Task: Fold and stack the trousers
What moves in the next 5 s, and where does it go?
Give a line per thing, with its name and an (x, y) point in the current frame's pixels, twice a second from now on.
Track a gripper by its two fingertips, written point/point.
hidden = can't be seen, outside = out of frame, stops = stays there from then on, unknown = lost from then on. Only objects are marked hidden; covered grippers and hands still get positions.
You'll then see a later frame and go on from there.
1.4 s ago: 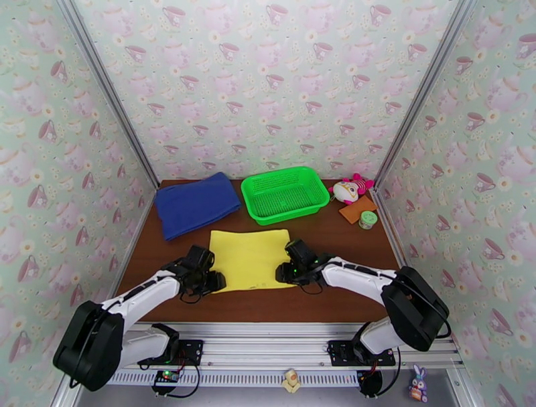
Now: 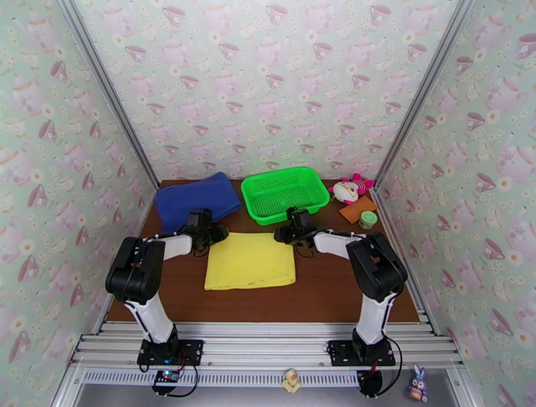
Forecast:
yellow folded trousers: (250, 260) (250, 260) (250, 260) (251, 260) (252, 260) (241, 251) (221, 229) (219, 206) (217, 183) (208, 192) (187, 198)
left gripper: (222, 240)/(224, 238) (219, 242)/(222, 232) (218, 261)/(222, 252) (221, 260)/(225, 253) (229, 253)/(231, 249) (225, 241)/(227, 238) (210, 215)/(212, 211) (206, 192)/(207, 189) (201, 169)/(203, 166) (188, 185)/(189, 182) (165, 191)/(167, 188)
right gripper: (281, 240)/(279, 238) (278, 242)/(275, 233) (279, 257)/(275, 247) (278, 257)/(275, 249) (277, 256)/(275, 250) (275, 256)/(273, 250) (270, 258)/(270, 249) (270, 259)/(269, 251) (270, 260)/(269, 252) (268, 255)/(267, 247) (266, 254)/(265, 245)

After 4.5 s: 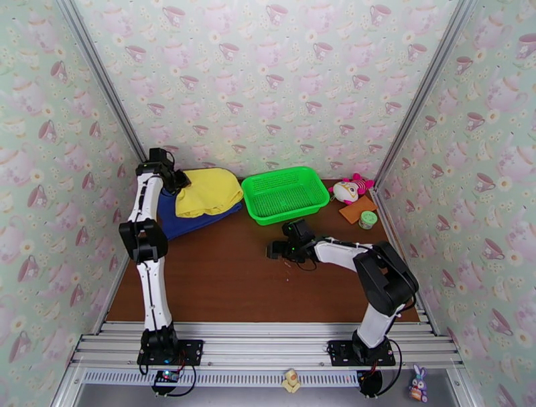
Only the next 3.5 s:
yellow folded trousers: (208, 192) (187, 198) (186, 199) (184, 199) (183, 200) stops
left gripper: (188, 185)/(189, 182) (165, 191)/(167, 188) (165, 197)/(173, 193) (165, 203)/(179, 198) (165, 214)/(185, 210) (164, 236)/(191, 237) (161, 234)/(195, 231) (165, 234)/(199, 231)
right gripper: (268, 255)/(267, 247) (266, 254)/(265, 245) (277, 252)/(278, 243) (287, 250)/(291, 241) (303, 249)/(315, 242) (332, 249)/(369, 251) (325, 236)/(360, 237) (328, 226)/(363, 229)

